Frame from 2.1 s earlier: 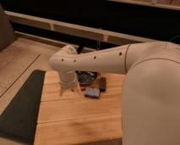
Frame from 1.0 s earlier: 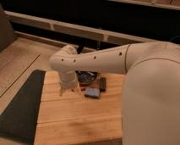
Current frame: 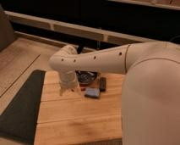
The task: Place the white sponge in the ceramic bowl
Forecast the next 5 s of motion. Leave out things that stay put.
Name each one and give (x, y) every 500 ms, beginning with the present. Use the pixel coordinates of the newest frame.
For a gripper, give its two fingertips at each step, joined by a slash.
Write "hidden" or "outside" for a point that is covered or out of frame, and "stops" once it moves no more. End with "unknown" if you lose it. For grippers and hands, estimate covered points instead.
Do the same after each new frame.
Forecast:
robot's right gripper: (63, 95)/(81, 93) (67, 80)/(84, 76) (67, 78)/(84, 75) (70, 85)/(87, 84) (83, 91)/(99, 90) (91, 89)/(106, 88) (94, 88)/(108, 86) (92, 87)/(105, 84) (88, 89)/(100, 86) (88, 92)/(100, 90) (90, 94)/(97, 93)

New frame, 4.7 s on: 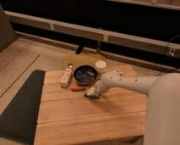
grey-white sponge: (92, 93) (92, 93) (90, 93) (89, 92) (88, 82) (93, 76) (94, 70) (93, 67) (87, 72) (86, 73) (86, 73)
robot's right gripper: (88, 94)/(100, 92) (92, 94)/(96, 93) (94, 93)/(95, 92) (93, 89)/(94, 89) (93, 80)/(94, 80) (97, 73)/(98, 72) (104, 68)/(105, 68) (97, 64)/(98, 64) (90, 70)/(94, 69) stops

